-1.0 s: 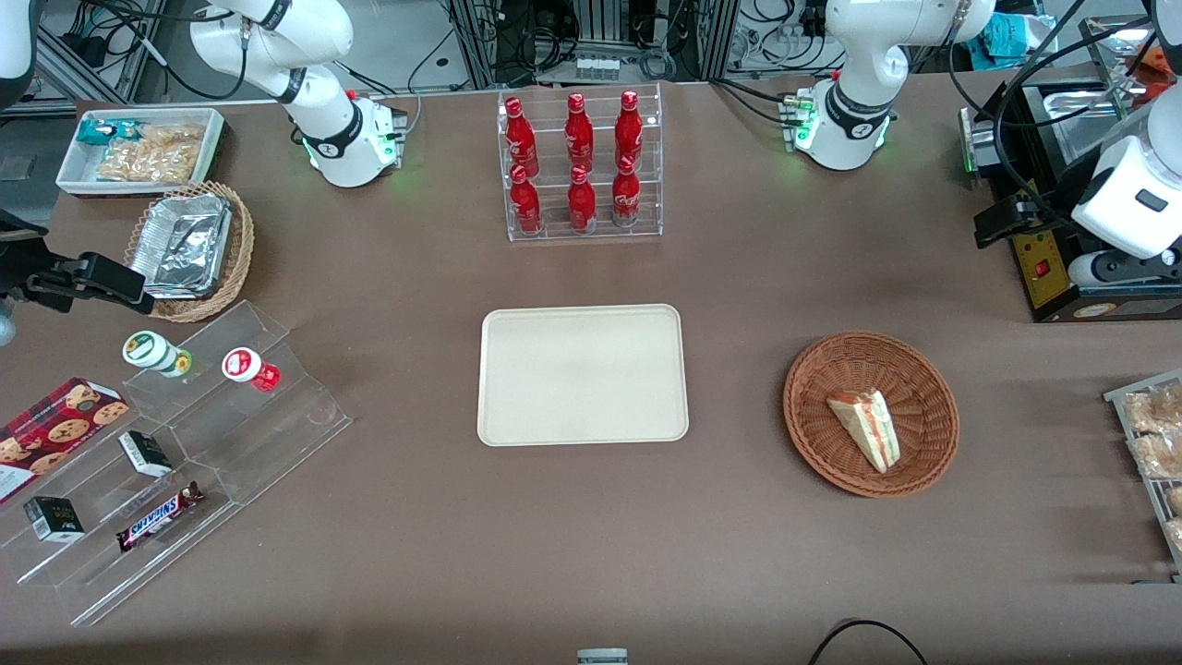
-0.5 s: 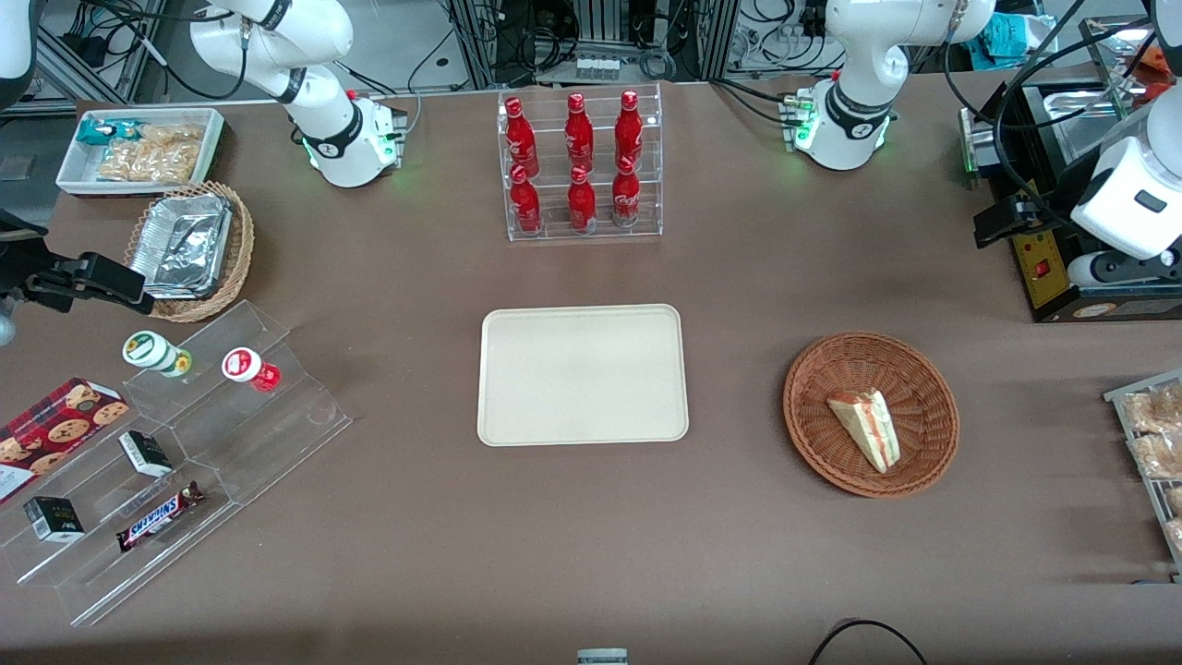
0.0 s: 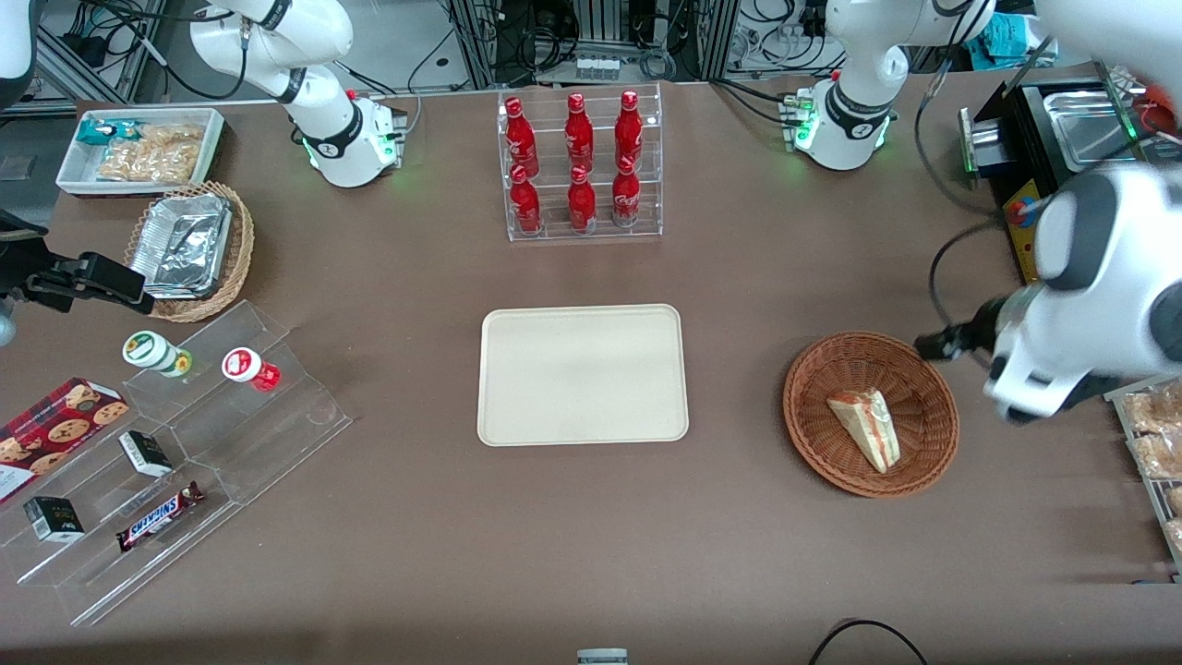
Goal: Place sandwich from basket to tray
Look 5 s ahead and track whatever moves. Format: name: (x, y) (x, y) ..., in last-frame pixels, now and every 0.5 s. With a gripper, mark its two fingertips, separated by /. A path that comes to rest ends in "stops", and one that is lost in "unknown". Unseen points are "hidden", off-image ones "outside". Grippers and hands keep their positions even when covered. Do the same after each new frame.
triangular sandwich: (866, 427) (866, 427) (866, 427) (846, 416) (755, 393) (652, 379) (608, 370) (589, 366) stops
gripper: (922, 344)/(981, 319) (878, 426)/(923, 395) (850, 434)/(890, 404) (851, 429)/(872, 414) (756, 384)/(768, 378) (624, 363)/(637, 359) (589, 355)/(602, 355) (580, 356)/(604, 357) (599, 351)/(651, 347) (739, 374)/(796, 367) (873, 323)/(937, 315)

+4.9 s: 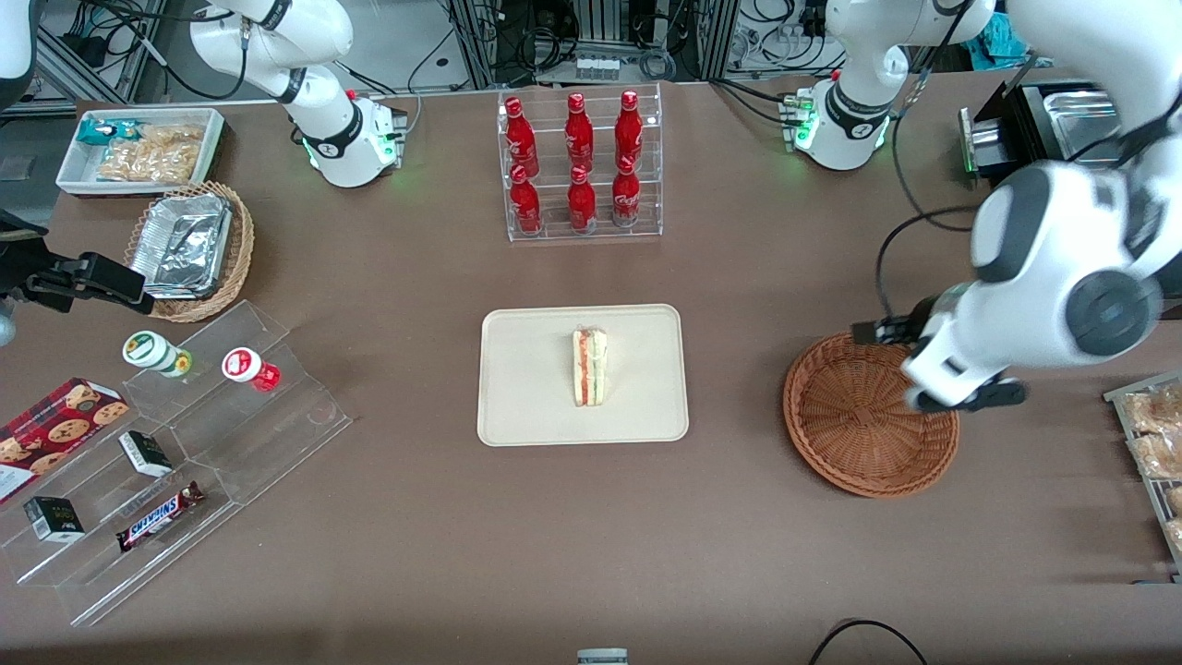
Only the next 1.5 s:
gripper: (860, 333)/(923, 326) (940, 259)/(1015, 248) (952, 248)/(1030, 236) (953, 228)/(1031, 215)

